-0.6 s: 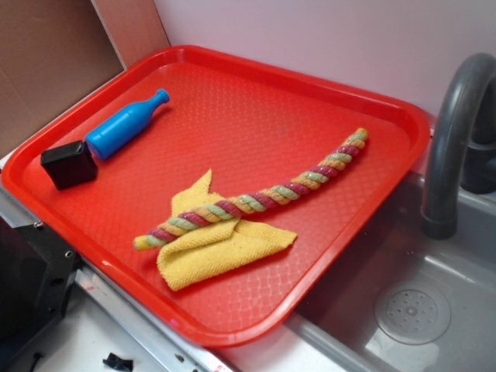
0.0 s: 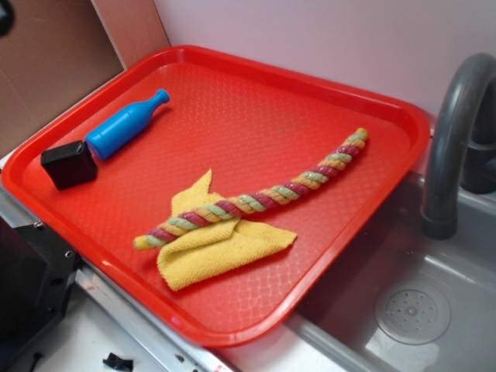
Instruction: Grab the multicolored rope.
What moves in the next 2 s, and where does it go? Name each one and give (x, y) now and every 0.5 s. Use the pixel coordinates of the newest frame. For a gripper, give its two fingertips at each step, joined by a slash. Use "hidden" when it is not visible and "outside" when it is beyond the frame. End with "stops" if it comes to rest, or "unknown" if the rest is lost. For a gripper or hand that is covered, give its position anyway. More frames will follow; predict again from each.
robot's right gripper: outside/(9, 6) (148, 61)/(192, 71) (250, 128)/(292, 149) (286, 160)/(326, 190) (296, 172)/(323, 195)

